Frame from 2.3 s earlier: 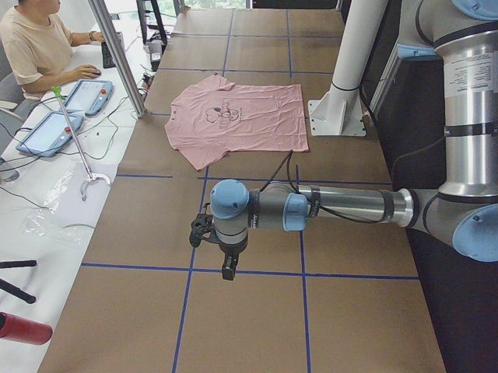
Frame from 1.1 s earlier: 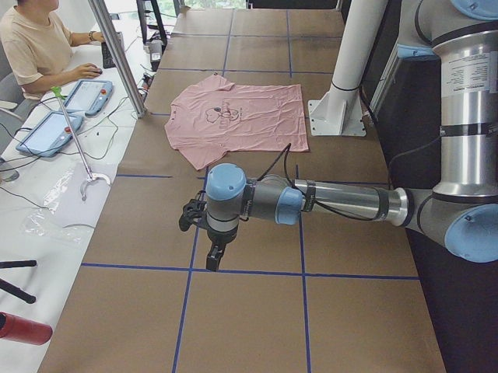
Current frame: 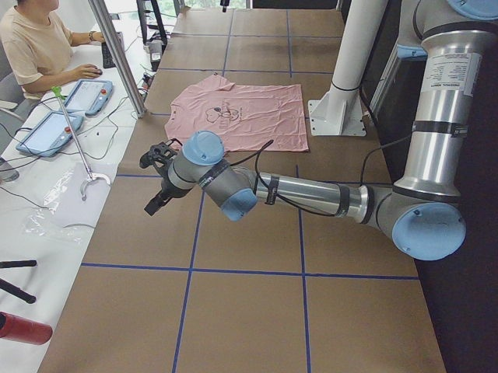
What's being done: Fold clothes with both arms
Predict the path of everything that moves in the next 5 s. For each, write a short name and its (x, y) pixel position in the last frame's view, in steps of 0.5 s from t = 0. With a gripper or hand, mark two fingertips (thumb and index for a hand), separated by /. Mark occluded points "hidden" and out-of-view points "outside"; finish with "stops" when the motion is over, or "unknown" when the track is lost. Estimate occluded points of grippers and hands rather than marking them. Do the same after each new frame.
hand on the right: (103, 40)/(108, 37) (103, 40)/(108, 37) (103, 40)/(108, 37) (103, 38)/(108, 36) (101, 36)/(106, 33) (77, 17)/(78, 13) (63, 4)/(61, 0) (67, 4)/(65, 0) (70, 3)/(69, 0) (72, 15)/(72, 14) (72, 39)/(74, 42)
robot's left gripper: (154, 208)/(174, 190) (168, 193)/(186, 176) stops
robot's right gripper: (222, 15)/(220, 9) (206, 51)/(207, 45) (206, 73)/(207, 67) (208, 75)/(209, 70) (209, 74)/(211, 69) (212, 76)/(213, 70) (213, 77)/(214, 72) (214, 77)/(215, 73) (213, 74)/(213, 74) (214, 83)/(214, 83) (215, 95)/(215, 94)

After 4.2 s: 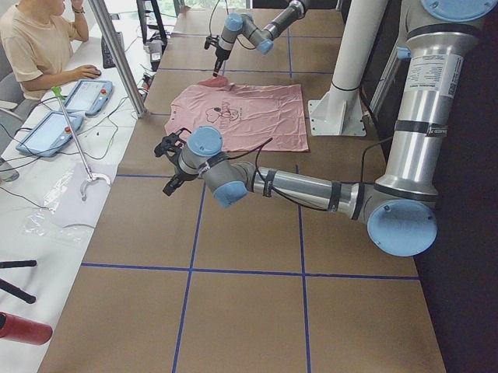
hand on the right: (72, 2)/(71, 0) (72, 26)/(73, 27) (72, 50)/(76, 54) (73, 57)/(77, 62) stops
robot's left gripper: (170, 191)/(187, 174) (170, 191)/(187, 174) (170, 190)/(188, 172) (177, 180)/(191, 162) (192, 166)/(195, 156) (196, 172)/(198, 162) (197, 173)/(199, 165) (196, 173)/(198, 166) (197, 172)/(198, 166) (199, 172)/(200, 166) (200, 168)/(200, 167)
robot's right gripper: (214, 74)/(214, 74) (215, 92)/(215, 91) (212, 95)/(215, 90) (207, 80)/(209, 70) (213, 55)/(212, 47) (215, 52)/(213, 44) stops

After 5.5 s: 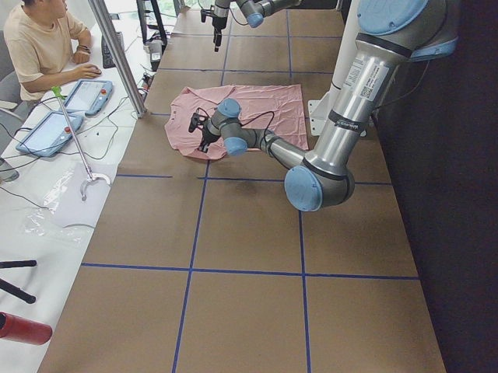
robot's left gripper: (200, 149)/(200, 149) (205, 128)/(205, 128) (205, 129)/(205, 126) (208, 126)/(211, 114) (234, 122)/(237, 107) (277, 127)/(277, 111) (300, 145)/(298, 131) (301, 152)/(300, 141) (303, 152)/(302, 144) (305, 150)/(304, 147) (305, 147)/(305, 147)
robot's right gripper: (216, 52)/(215, 44) (216, 52)/(215, 44) (216, 52)/(215, 44) (218, 54)/(218, 47) (242, 65)/(243, 59) (276, 78)/(277, 71) (288, 83)/(288, 76) (288, 83)/(289, 76) (288, 83)/(289, 76) (288, 83)/(289, 76) (292, 86)/(293, 80)

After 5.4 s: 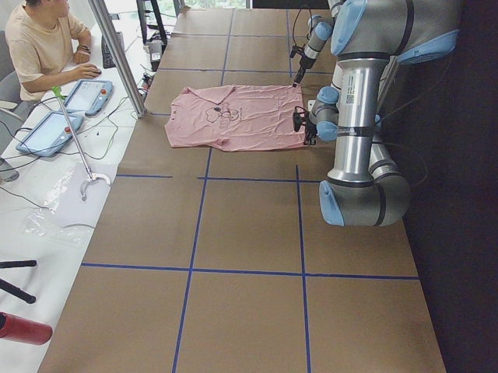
pink t-shirt: (237, 118) (237, 118) (237, 117) (237, 117) (237, 117) (239, 116) (245, 113) (240, 115) (232, 118) (227, 119) (226, 119)
robot's left gripper: (305, 145)/(305, 144) (305, 143)/(305, 142) (305, 142)/(305, 142) (305, 142)/(305, 142) (305, 142)/(305, 141) (306, 137)/(306, 137) (313, 107)/(313, 107) (292, 94)/(292, 94) (250, 103)/(250, 102) (224, 117)/(224, 116) (204, 135)/(204, 135)
robot's right gripper: (293, 87)/(295, 83) (293, 87)/(295, 82) (294, 88)/(295, 84) (296, 88)/(296, 85) (297, 87)/(297, 86) (298, 84)/(298, 84) (302, 57)/(302, 57) (288, 51)/(288, 51) (245, 53)/(245, 53) (223, 64)/(224, 63) (210, 77)/(210, 77)

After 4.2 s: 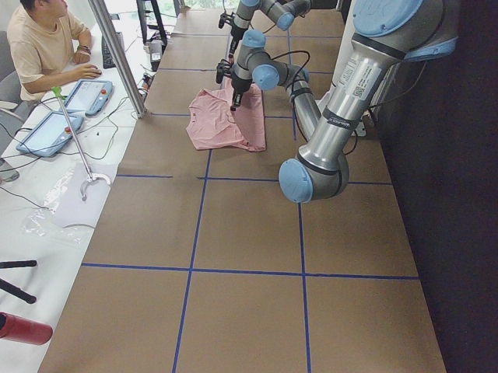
hand on the left: (93, 66)/(101, 72) (94, 66)/(101, 72) (94, 66)/(102, 72) (94, 66)/(102, 72) (94, 66)/(102, 72) (93, 65)/(101, 71) (92, 64)/(99, 70) (82, 50)/(87, 53) (63, 24)/(65, 20) (60, 17)/(61, 12) (61, 16)/(62, 10)
robot's left gripper: (237, 108)/(237, 108) (213, 125)/(213, 125) (201, 142)/(201, 141) (202, 146)/(202, 146) (202, 147)/(203, 146) (203, 147)/(203, 147) (202, 149)/(202, 149) (202, 147)/(206, 137) (225, 145)/(230, 129) (253, 147)/(253, 136) (259, 149)/(259, 140)
robot's right gripper: (233, 56)/(233, 56) (216, 71)/(216, 70) (207, 81)/(207, 81) (207, 83)/(207, 83) (204, 83)/(204, 83) (203, 83)/(203, 83) (203, 84)/(203, 83) (201, 84)/(203, 76) (206, 70)/(207, 61) stops

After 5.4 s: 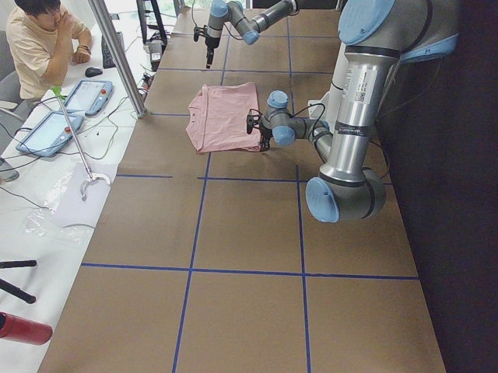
pink t-shirt: (225, 119) (225, 119) (225, 119) (225, 119) (223, 120) (221, 123) (216, 127) (208, 133) (201, 139) (198, 142) (198, 142)
hand on the left: (61, 15)/(62, 8) (59, 16)/(60, 10) (57, 18)/(59, 11) (56, 19)/(57, 13) (55, 20)/(56, 13) (54, 20)/(55, 14) (53, 21)/(54, 14) (51, 23)/(53, 14) (49, 25)/(52, 13) (49, 27)/(52, 14) (52, 28)/(54, 17)
robot's left gripper: (262, 151)/(262, 143) (261, 150)/(261, 143) (257, 150)/(257, 141) (255, 150)/(255, 141) (255, 147)/(255, 144) (248, 147)/(248, 147) (211, 159)/(211, 159) (165, 164)/(165, 164) (154, 170)/(157, 166) (151, 173)/(162, 160) (151, 172)/(163, 159)
robot's right gripper: (208, 69)/(208, 59) (208, 69)/(208, 59) (207, 69)/(208, 59) (208, 69)/(208, 59) (208, 69)/(208, 59) (208, 69)/(208, 59) (208, 69)/(208, 59) (208, 69)/(208, 59) (205, 76)/(208, 67) (208, 98)/(214, 93) (216, 107)/(221, 104)

